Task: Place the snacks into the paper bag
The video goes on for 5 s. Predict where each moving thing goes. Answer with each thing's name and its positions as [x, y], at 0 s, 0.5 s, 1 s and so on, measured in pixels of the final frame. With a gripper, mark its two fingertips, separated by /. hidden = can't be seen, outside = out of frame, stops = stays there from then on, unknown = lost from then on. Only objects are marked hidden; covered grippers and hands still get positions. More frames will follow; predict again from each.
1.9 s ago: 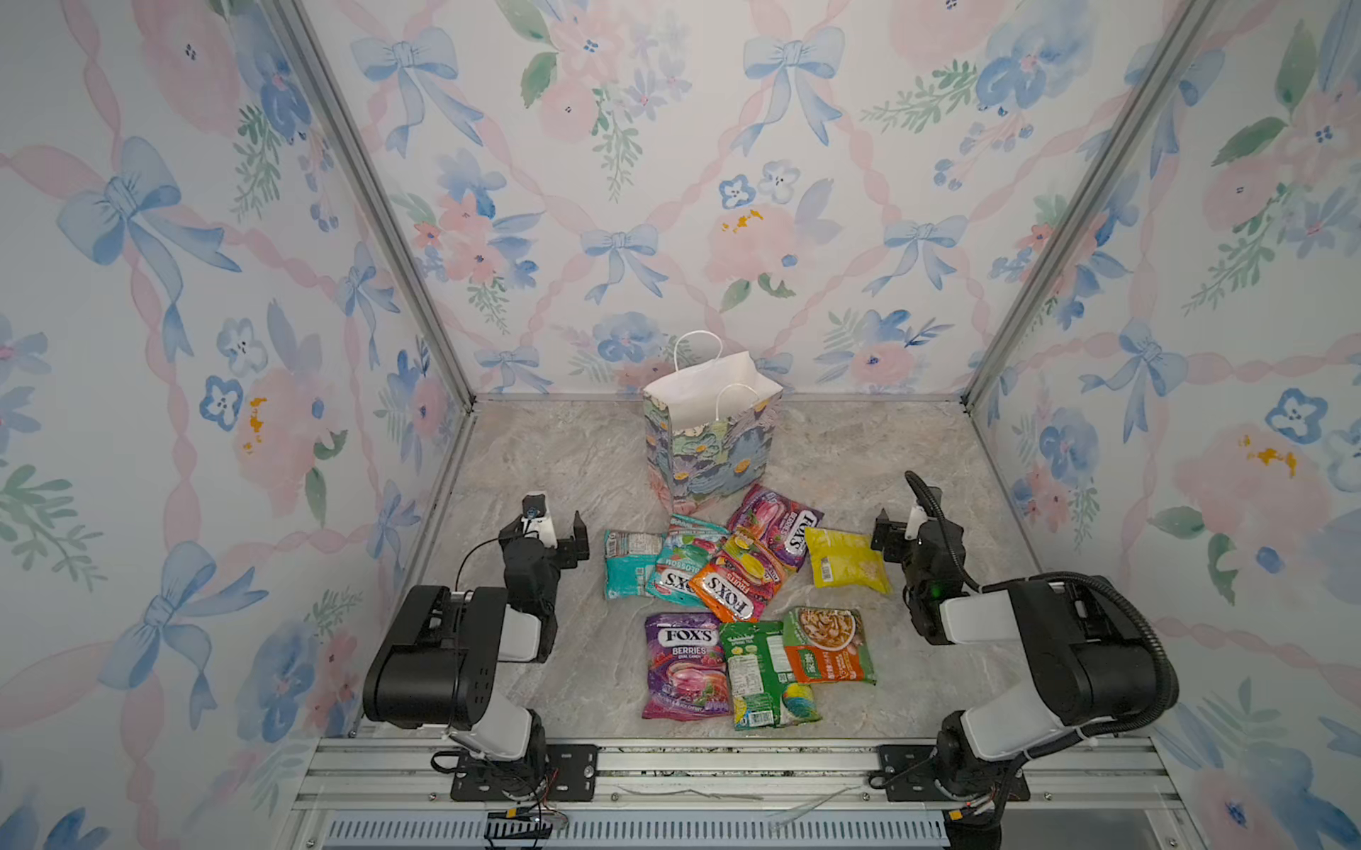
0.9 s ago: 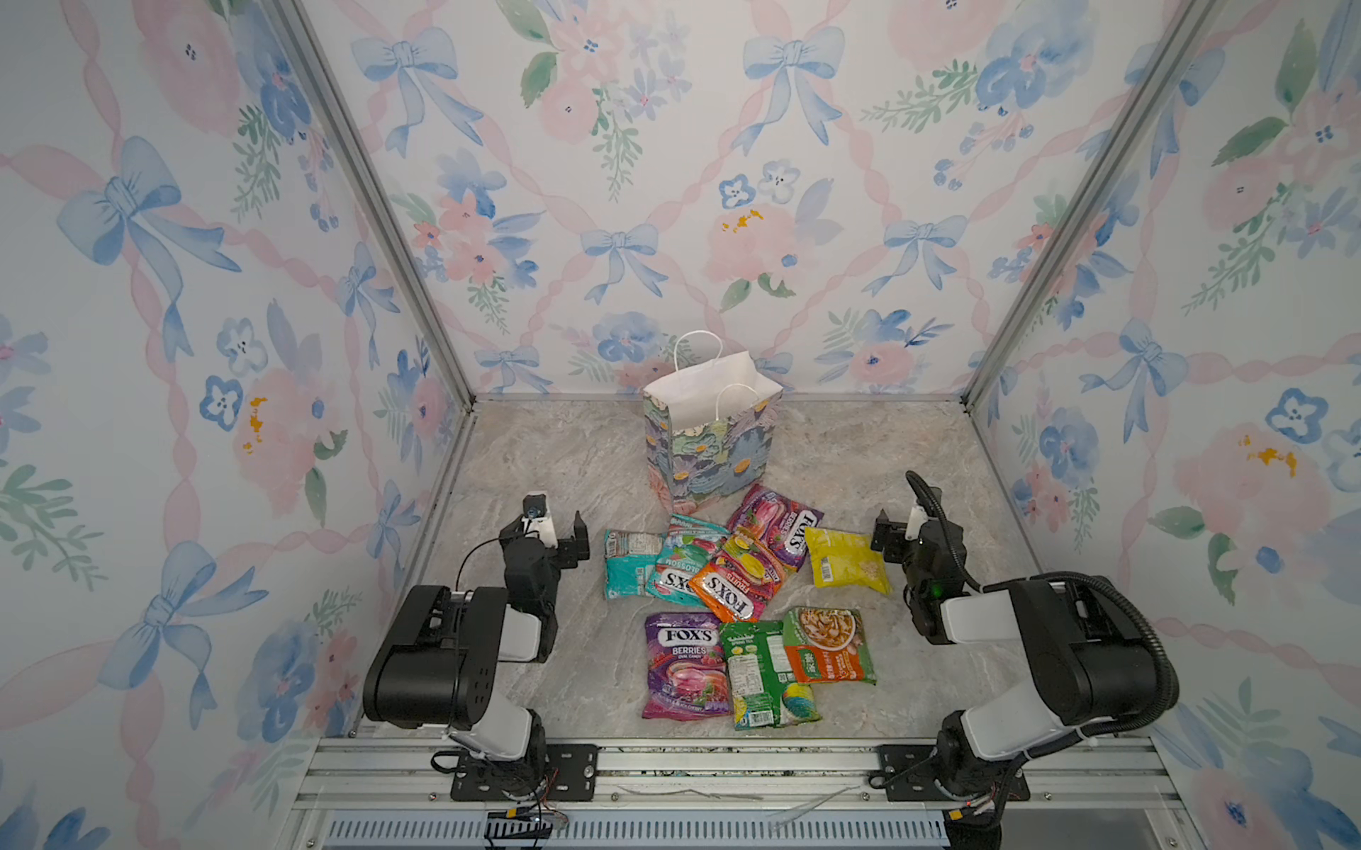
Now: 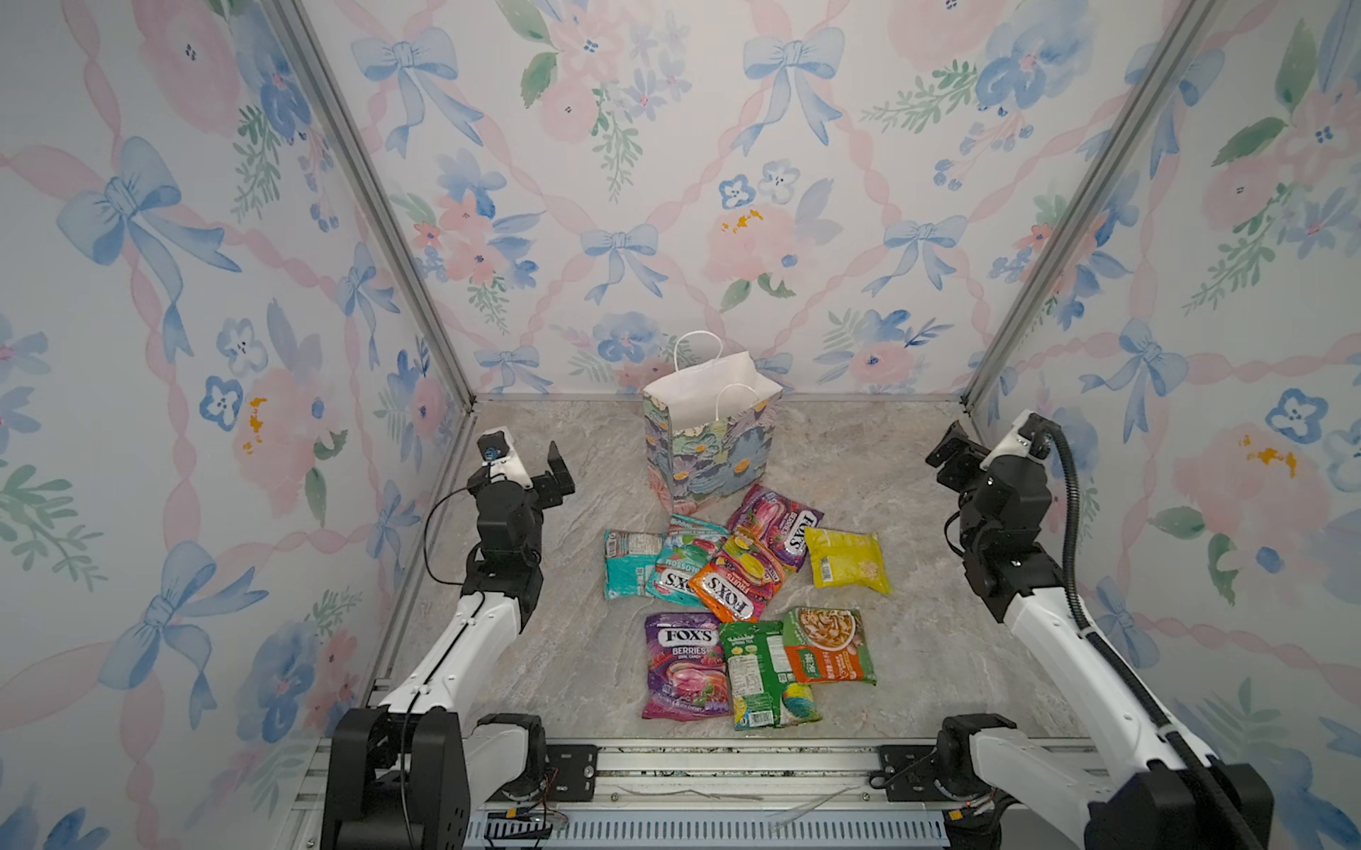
floral paper bag: [710, 431] [710, 431] [710, 431] [710, 431] [710, 431] [710, 430] [700, 427] [671, 427] [639, 438] [624, 440] [620, 440]
robot's left gripper: [501, 458]/[554, 447] [527, 368]/[570, 363] [614, 350]/[636, 354] [651, 357]/[665, 362] [660, 369]/[672, 374] [672, 378]/[674, 379] [668, 380]/[668, 380] [630, 377]/[630, 377] [598, 396]/[598, 396] [589, 408]/[589, 408] [582, 408]/[590, 408]
robot's right gripper: [954, 427]/[1010, 455] [906, 455]/[961, 476] [878, 472]/[932, 488] [871, 471]/[924, 485] [870, 474]/[923, 488] [869, 475]/[922, 489] [869, 476]/[923, 490] [857, 470]/[910, 483] [801, 498]/[853, 504] [761, 554]/[810, 563] [751, 567]/[793, 583]

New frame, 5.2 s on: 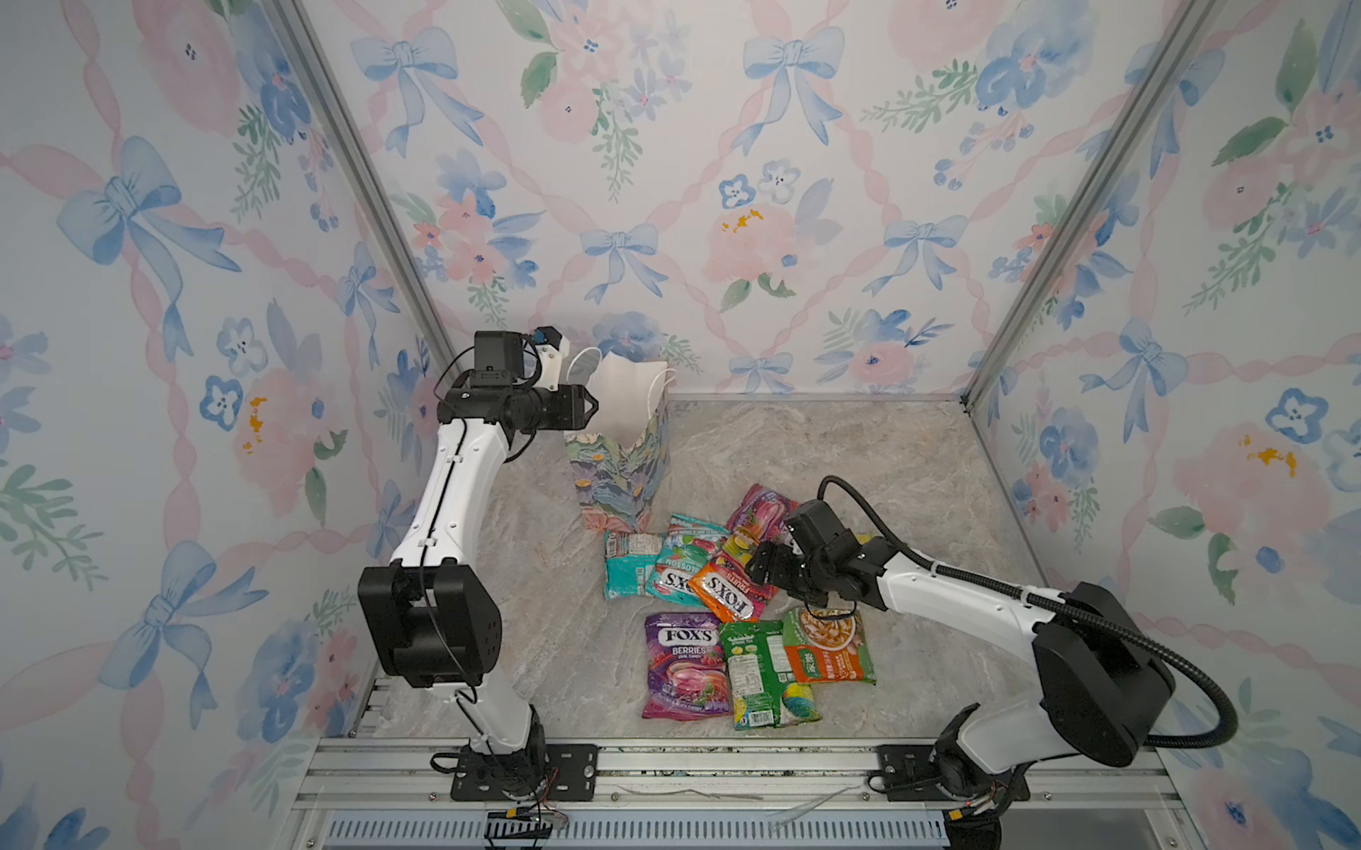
floral paper bag: [619, 440] [619, 440] [623, 440] [624, 440] [626, 440] [628, 441] [636, 443] [651, 444] stops
orange Fox's candy packet: [740, 576] [740, 576] [739, 576] [737, 575] [742, 556] [739, 467] [745, 394] [761, 343] [727, 321] [689, 357] [683, 385]
robot's left gripper: [576, 406]/[597, 406] [581, 403]/[597, 402] [592, 401]/[592, 401] [595, 401]/[595, 401] [594, 403]/[594, 403] [596, 404]/[596, 404] [603, 404]/[603, 404] [629, 398]/[629, 398] stops
robot's right gripper: [746, 570]/[788, 586] [747, 582]/[786, 600] [741, 579]/[770, 598] [749, 580]/[756, 586] [763, 563]/[764, 564] [761, 473]/[762, 473] [771, 386]/[773, 386] [782, 339]/[783, 340] [746, 314]/[747, 315] [696, 347]/[697, 347] [696, 386]/[697, 386]

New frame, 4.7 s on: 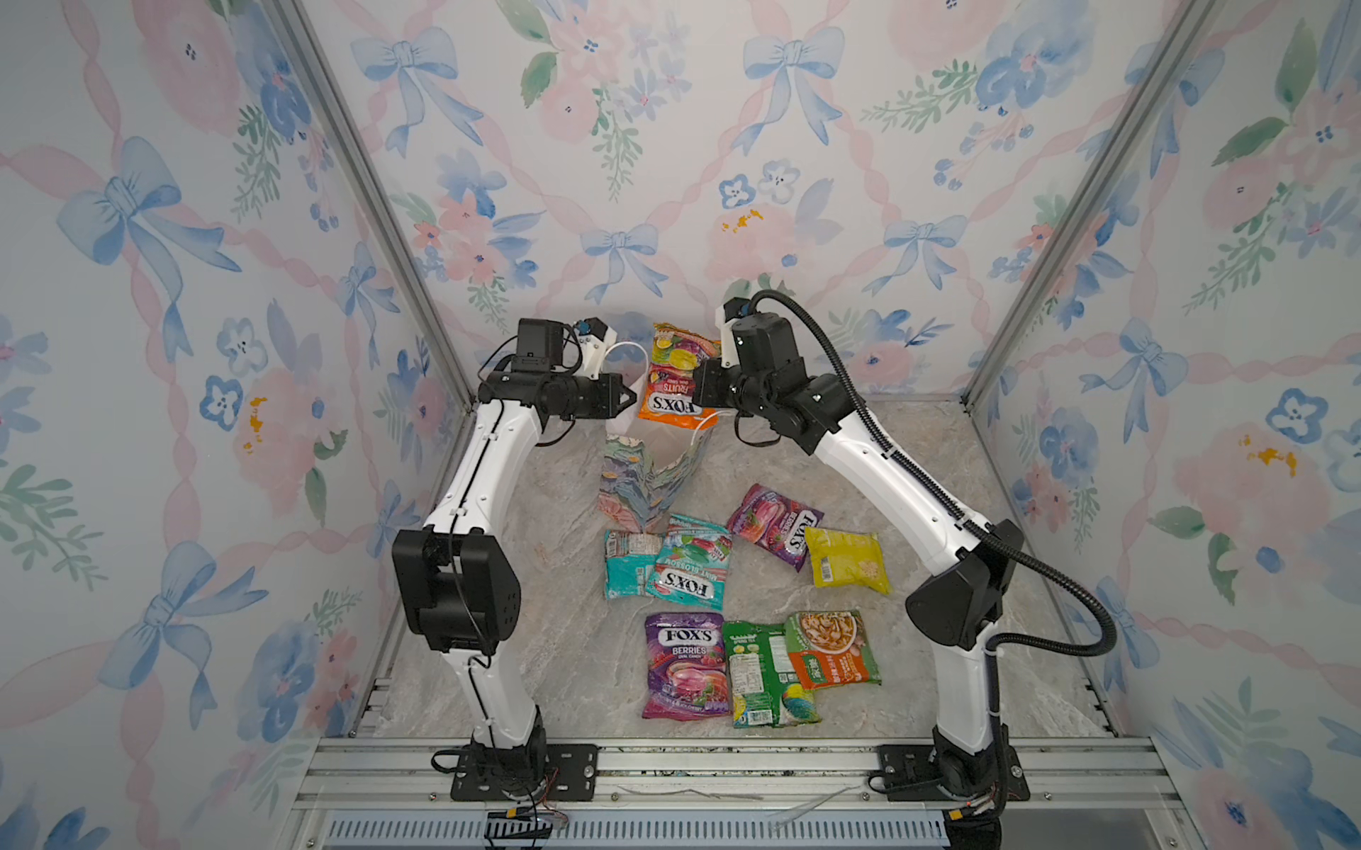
orange Fox's candy packet: [683, 376] [683, 391] [670, 406] [665, 415] [660, 425] [658, 458] [664, 465] [672, 465] hidden hidden hidden
robot's right gripper: [694, 372]/[695, 372] [697, 387]/[698, 387] [684, 402]/[685, 402] [680, 415]/[681, 415] [677, 417]/[678, 418] [661, 369]/[686, 384] [698, 371]/[740, 384] [753, 460]/[795, 474] [731, 530]/[764, 546] [710, 474]/[745, 489] [697, 380]/[735, 397]

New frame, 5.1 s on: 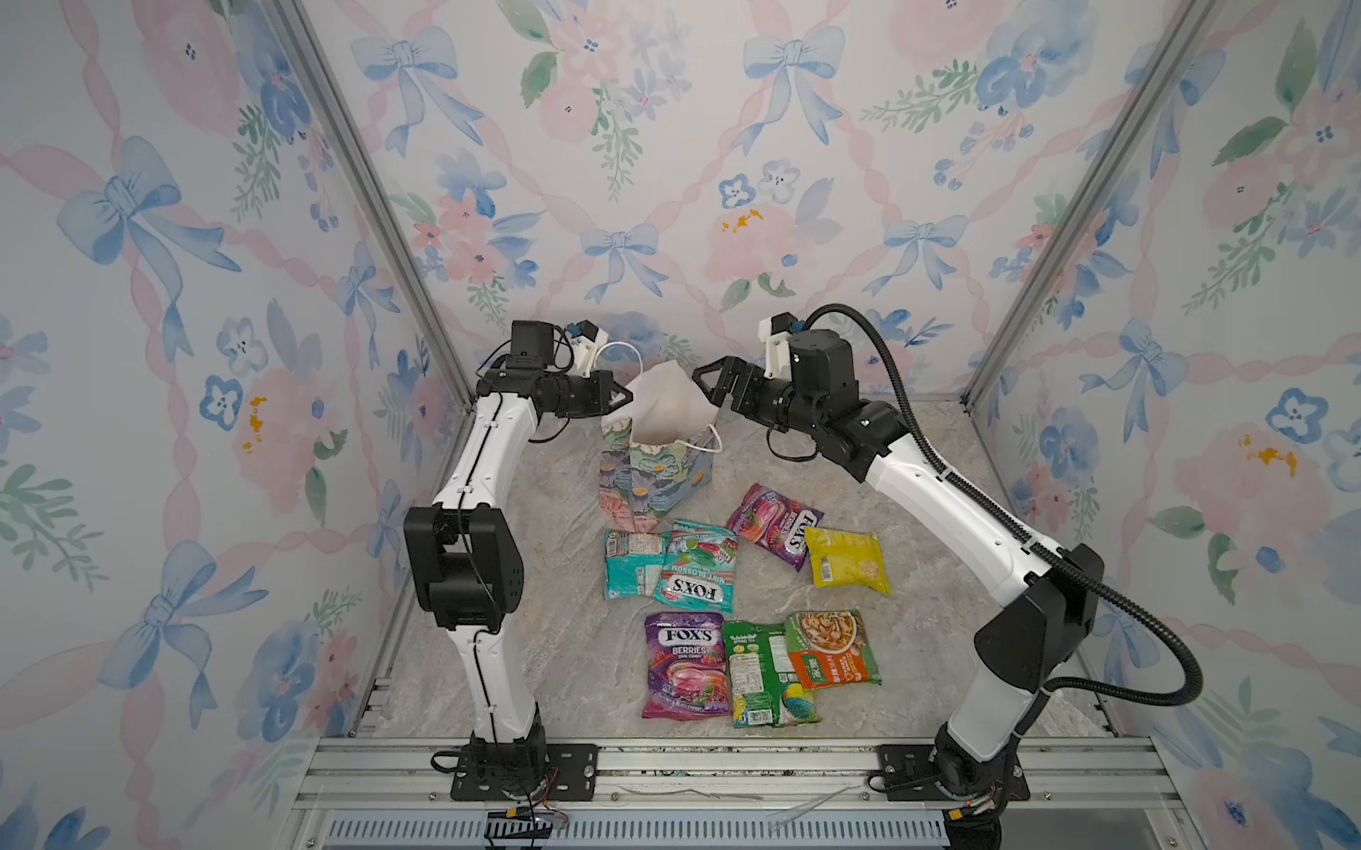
teal Fox's candy packet: [698, 567] [698, 567] [698, 567] [698, 567] [698, 566] [698, 565] [700, 561] [714, 549] [727, 507] [750, 434] [729, 386]
robot's right gripper: [696, 373]/[735, 390] [769, 441]/[802, 460] [738, 553]/[766, 571] [726, 555]/[750, 574] [717, 558]/[737, 575] [722, 565]/[727, 570] [724, 559]/[726, 560] [725, 531]/[726, 532] [737, 494]/[738, 495] [763, 421]/[764, 422] [762, 341]/[763, 341]

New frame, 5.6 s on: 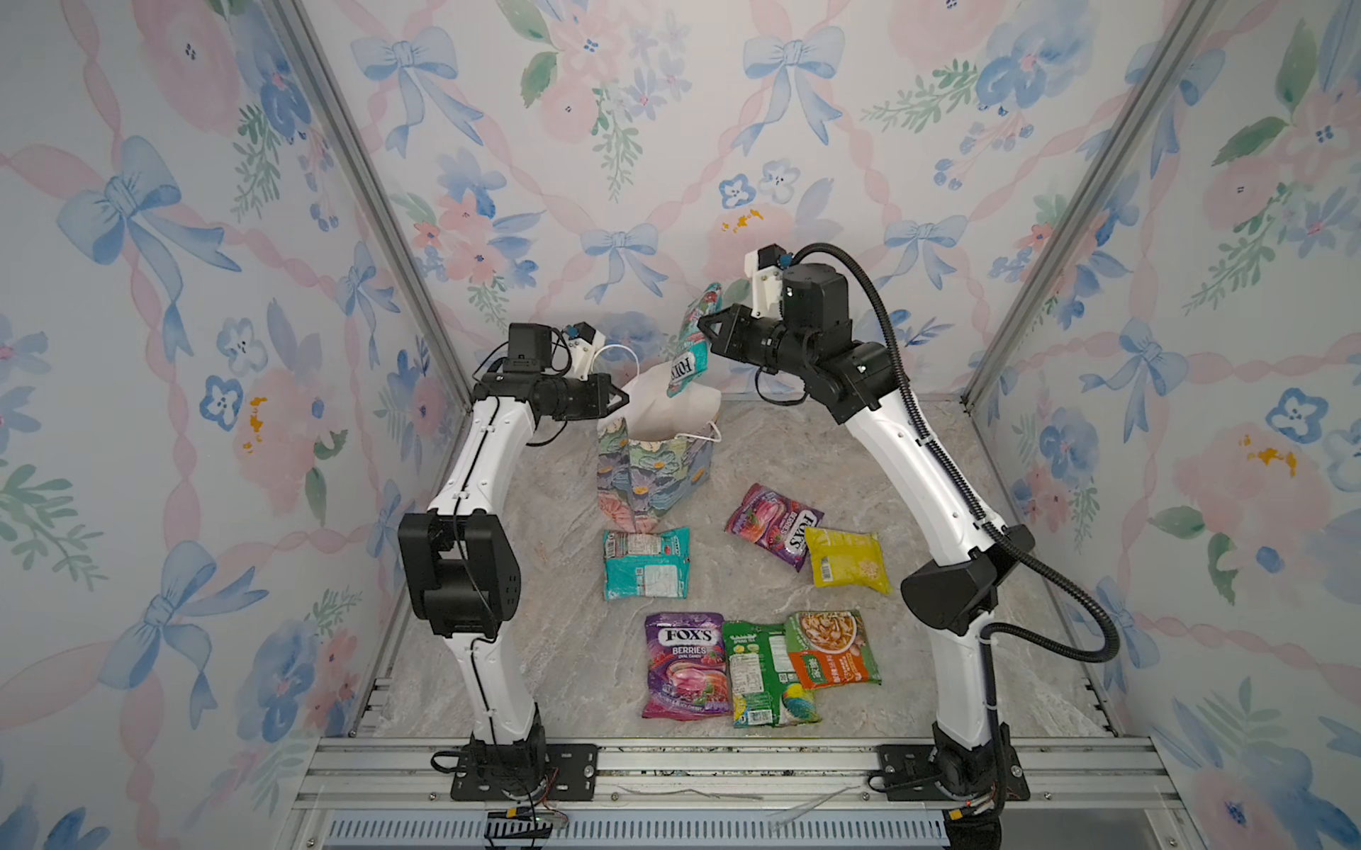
teal Fox's candy packet: [693, 340] [666, 378] [674, 393] [662, 400] [658, 404] [659, 410] [659, 410] [665, 448] hidden hidden hidden
robot's right gripper: [700, 322]/[701, 322] [667, 361]/[669, 361] [673, 378]/[675, 378] [660, 382]/[661, 382] [653, 386]/[654, 387] [662, 390]/[663, 390] [658, 388]/[659, 389] [655, 392]/[673, 400] [681, 357]/[727, 371] [761, 477]/[811, 486] [725, 555]/[766, 567]

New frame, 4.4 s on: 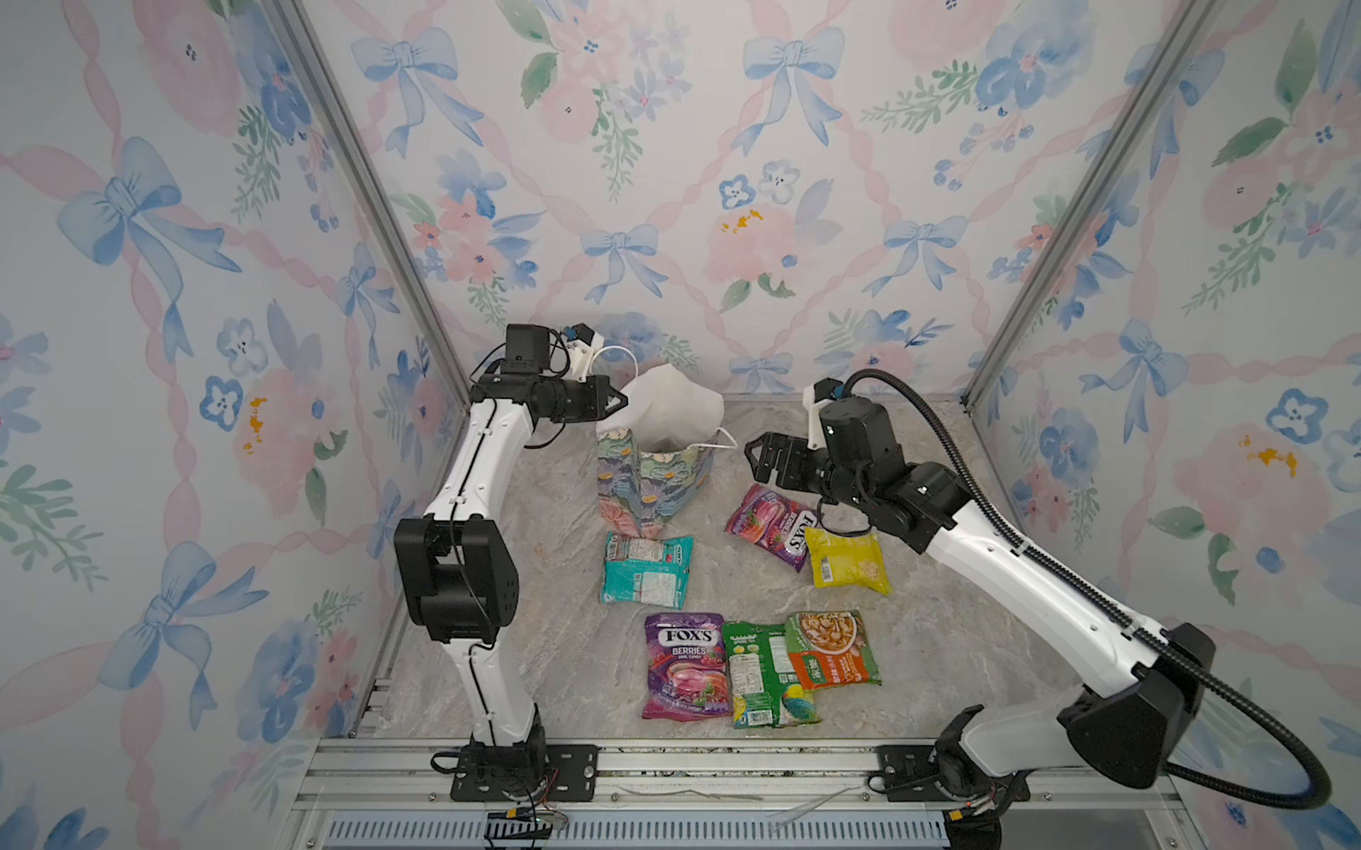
teal snack packet with white label: [646, 569] [646, 569] [646, 569] [646, 569] [646, 569] [644, 569] [642, 569] [642, 568] [664, 560] [701, 538] [727, 525]
robot's right gripper: [748, 447]/[797, 455] [735, 553]/[780, 566] [700, 556]/[727, 567] [685, 557]/[702, 564] [682, 562]/[691, 567] [679, 562]/[686, 565] [677, 562]/[686, 567] [680, 561]/[681, 561] [700, 536]/[701, 536] [746, 516]/[747, 516] [744, 485]/[772, 494]

